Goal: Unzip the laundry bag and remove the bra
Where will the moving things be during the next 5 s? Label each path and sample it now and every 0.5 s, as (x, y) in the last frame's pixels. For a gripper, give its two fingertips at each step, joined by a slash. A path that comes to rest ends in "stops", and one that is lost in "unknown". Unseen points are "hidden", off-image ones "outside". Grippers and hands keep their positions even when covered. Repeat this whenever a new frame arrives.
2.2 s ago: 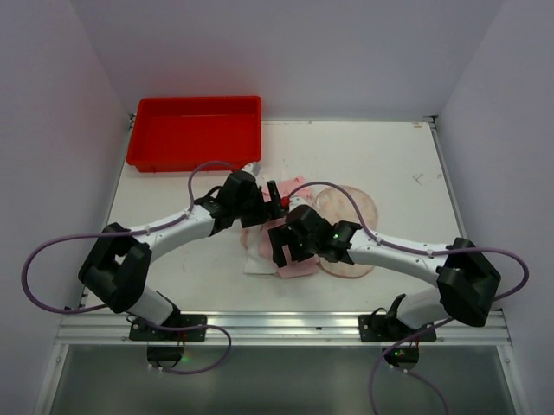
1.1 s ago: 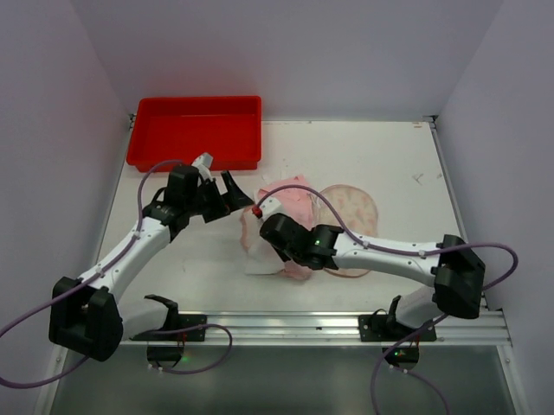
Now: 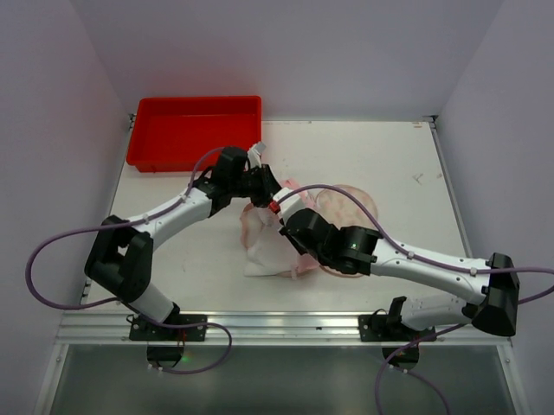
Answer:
pink bra: (290, 225) (258, 160) (227, 106) (216, 117) (207, 137) stops
white bra: (280, 230) (280, 230) (280, 230) (280, 230) (280, 230) (280, 230) (281, 231) (276, 206) (246, 119) (191, 78) (193, 109)
robot's left gripper: (290, 201)/(292, 200) (274, 125)/(274, 125) (199, 46)/(199, 46) (211, 103)/(211, 102) (189, 131)/(208, 115) (240, 173)/(265, 169) (266, 219)/(284, 218) (285, 212)/(285, 212) (243, 113)/(243, 113) (176, 63)/(176, 63) (192, 118)/(192, 117)
robot's right gripper: (294, 229)/(294, 228) (306, 218)/(339, 202) (309, 220)/(342, 206) (306, 221)/(337, 208) (301, 227)/(332, 214) (307, 230)/(337, 219) (310, 233)/(340, 223) (313, 234)/(343, 225) (322, 227)/(353, 220) (318, 230)/(349, 222) (314, 233)/(345, 224)

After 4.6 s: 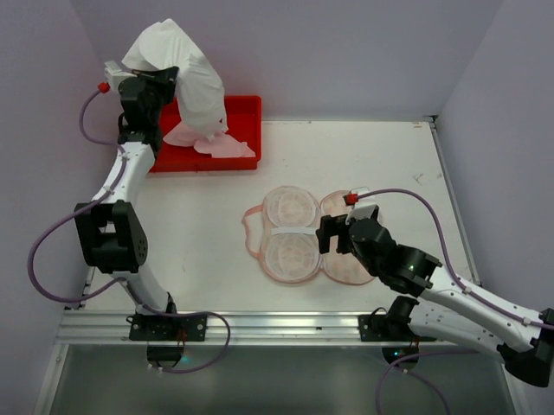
white bra: (184, 73) (194, 113) (200, 137) (197, 140) stops
peach floral mesh laundry bag: (315, 235) (315, 235) (315, 235) (315, 235) (314, 235) (290, 233) (277, 232) (294, 223) (298, 221) (288, 225) (285, 227)
robot's left gripper: (176, 69)/(176, 69) (194, 121)/(194, 120) (181, 138)/(182, 112) (176, 135)/(190, 114) (189, 154)/(211, 141) (186, 187)/(211, 179) (189, 200)/(214, 193) (189, 200)/(213, 194) (189, 201)/(213, 195) (189, 202)/(213, 196) (184, 199)/(209, 193)
robot's right gripper: (317, 230)/(349, 223) (314, 233)/(344, 224) (325, 222)/(355, 221) (358, 210)/(383, 226) (360, 223)/(381, 239) (330, 221)/(349, 232) (331, 226)/(332, 226) (353, 198)/(353, 198) (300, 203)/(300, 203) (263, 223)/(269, 224) (268, 195)/(293, 196)

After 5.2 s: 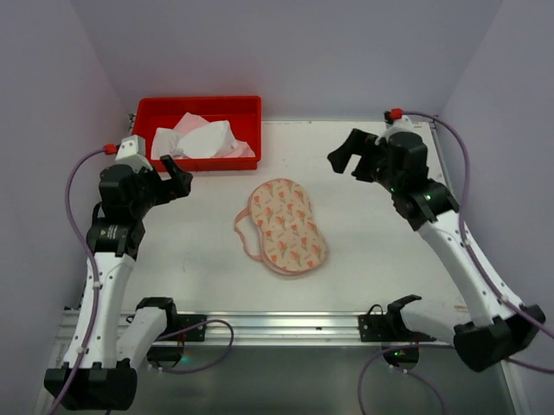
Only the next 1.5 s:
robot's left gripper: (161, 182)/(190, 174) (109, 168)/(148, 159) (78, 190)/(120, 178) unknown
robot's right gripper: (329, 156)/(358, 162) (433, 189)/(468, 195) (442, 204)/(480, 207) unknown

